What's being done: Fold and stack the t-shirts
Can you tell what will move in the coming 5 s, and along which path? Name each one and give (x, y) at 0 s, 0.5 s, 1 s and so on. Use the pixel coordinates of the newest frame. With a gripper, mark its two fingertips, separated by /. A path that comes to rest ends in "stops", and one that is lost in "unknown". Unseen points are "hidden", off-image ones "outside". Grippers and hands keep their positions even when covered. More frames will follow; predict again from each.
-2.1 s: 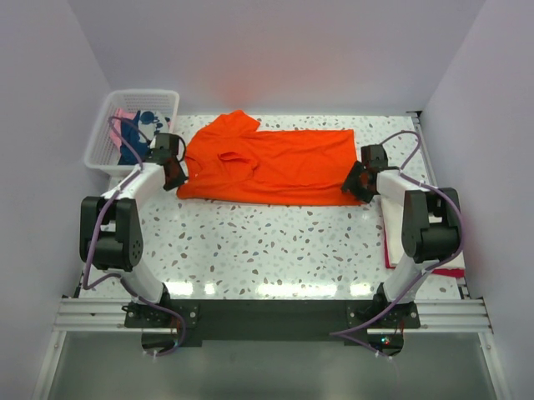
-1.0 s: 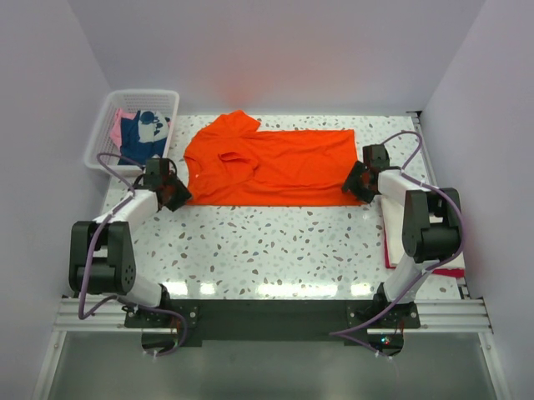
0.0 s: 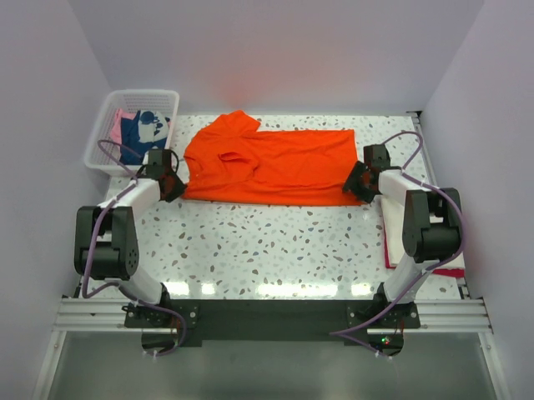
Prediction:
orange t-shirt: (266, 163) (266, 164) (266, 164) (266, 164) (266, 164) (262, 175) (260, 201) stops
robot's left gripper: (181, 193)/(181, 193) (176, 206)/(188, 196) (186, 209)/(194, 200) (185, 204)/(191, 197) (186, 199)/(186, 199) (170, 202)/(170, 202) (156, 236)/(168, 222) (166, 208)/(178, 198) (201, 201)/(202, 201) (212, 194)/(212, 194) (218, 182)/(220, 181)
robot's right gripper: (345, 192)/(357, 199) (345, 193)/(359, 200) (347, 192)/(362, 202) (354, 199)/(369, 208) (360, 200)/(360, 200) (362, 205)/(362, 205) (360, 227)/(366, 232) (351, 207)/(367, 214) (329, 188)/(344, 192) (325, 186)/(341, 190) (324, 184)/(339, 187)

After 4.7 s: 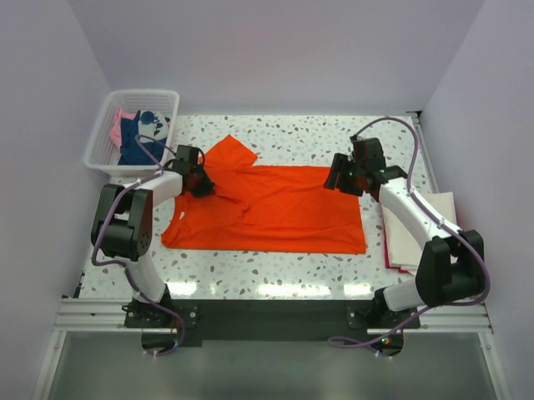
robot's left gripper: (214, 191)/(214, 191) (219, 172)/(223, 170) (213, 136)/(227, 134) (220, 137)/(232, 137) (229, 138)/(231, 138) (230, 135)/(230, 135) (226, 125)/(226, 125) (225, 124)/(225, 124) (221, 122)/(221, 122) stops
robot's right gripper: (325, 185)/(341, 189) (323, 181)/(338, 185) (323, 173)/(338, 178) (323, 166)/(337, 171) (331, 164)/(345, 170) (341, 171)/(354, 177) (346, 167)/(359, 174) (349, 163)/(359, 169) (355, 165)/(362, 169) (353, 164)/(358, 167) (354, 167)/(354, 167)

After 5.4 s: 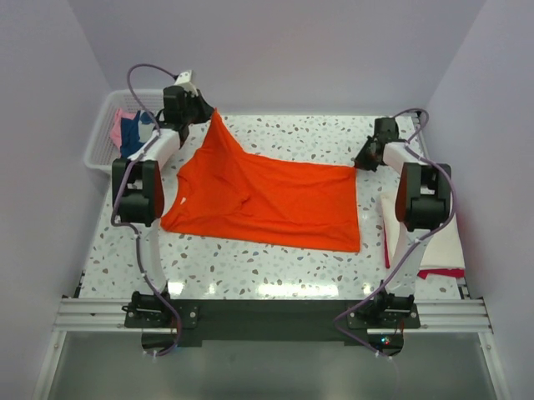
orange t-shirt: (258, 196) (257, 193) (258, 200) (259, 205) stops
robot's left gripper: (213, 109)/(213, 109) (208, 119)/(208, 119) (195, 131)/(195, 131) (188, 161)/(188, 161) (181, 169)/(181, 169) (177, 185)/(177, 185) (177, 192)/(177, 192) (180, 200)/(182, 199) (188, 193)/(194, 189) (202, 175)/(212, 171) (201, 172)/(211, 169)
robot's right gripper: (356, 166)/(356, 166) (359, 164)/(359, 164) (362, 179)/(362, 179) (363, 192)/(363, 192) (361, 201)/(361, 201) (358, 208)/(358, 208) (357, 211)/(359, 212) (346, 200)/(353, 203) (336, 205)/(342, 207) (341, 210)/(347, 212) (342, 208)/(348, 210)

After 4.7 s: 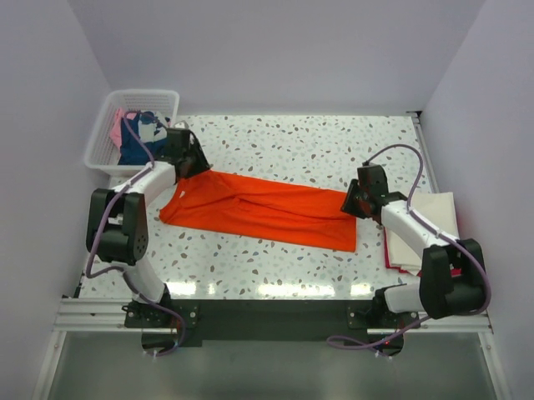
robot's left gripper: (199, 171)/(209, 166) (206, 178)/(216, 175) (211, 180)/(221, 177) (214, 182)/(222, 180) (220, 184)/(221, 184) (218, 189)/(218, 189) (215, 203)/(215, 203) (215, 213)/(215, 213) (216, 209)/(216, 209) (211, 199)/(211, 199) (209, 216)/(217, 212)
robot's right gripper: (342, 208)/(348, 210) (342, 208)/(348, 210) (342, 208)/(348, 210) (343, 207)/(349, 209) (343, 208)/(349, 210) (342, 208)/(348, 210) (342, 208)/(348, 210) (346, 215)/(357, 220) (351, 210)/(352, 211) (357, 208)/(358, 208) (354, 216)/(360, 219)

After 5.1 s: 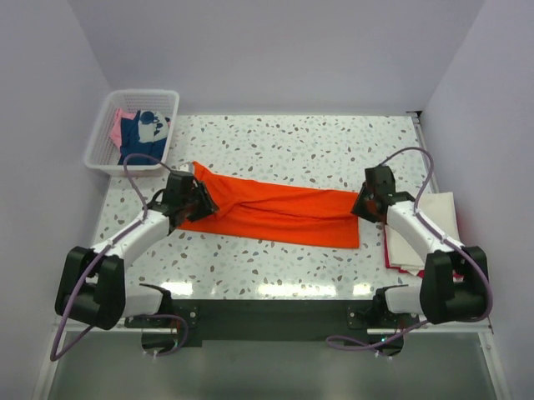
orange t-shirt: (260, 209) (260, 209) (260, 209) (260, 209) (260, 209) (260, 209) (262, 204) (270, 199) (267, 196) stops
robot's left gripper: (208, 212)/(217, 208) (205, 191)/(206, 190) (209, 214)/(209, 214) (226, 212)/(228, 211) (224, 214)/(224, 214) (222, 205)/(222, 205) (225, 198)/(225, 198) (246, 159)/(254, 158) (251, 144)/(266, 141) (236, 133)/(244, 130) (216, 221)/(224, 218)
robot's right gripper: (355, 212)/(361, 215) (346, 207)/(352, 209) (344, 207)/(350, 209) (344, 207)/(351, 210) (343, 208)/(349, 211) (331, 203)/(338, 205) (330, 212)/(337, 214) (299, 254)/(305, 257) (265, 244)/(272, 247) (262, 202)/(271, 202) (257, 183)/(265, 183)

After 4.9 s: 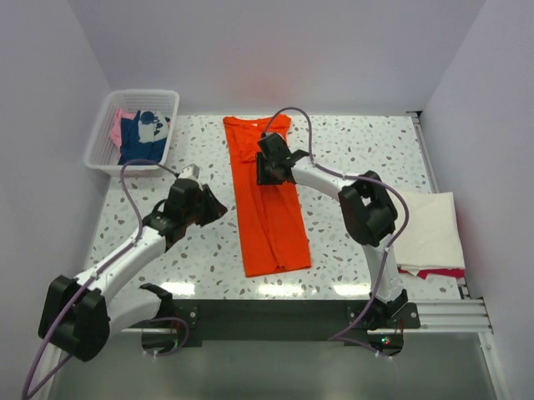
robot's left gripper: (220, 212)/(226, 209) (224, 253)/(233, 250) (234, 261)/(247, 260) (246, 264)/(248, 264) (244, 266)/(244, 266) (241, 268)/(241, 268) (236, 266)/(243, 266) (257, 257)/(265, 257) (267, 263)/(275, 264) (271, 266)/(275, 267) (277, 265)/(277, 265)
robot's right gripper: (258, 182)/(266, 182) (254, 179)/(262, 178) (257, 178)/(263, 177) (259, 178)/(261, 178) (261, 176)/(261, 176) (261, 174)/(264, 174) (271, 192)/(279, 192) (300, 240)/(307, 240) (294, 255)/(300, 254) (297, 263)/(303, 262) (301, 263)/(301, 263)

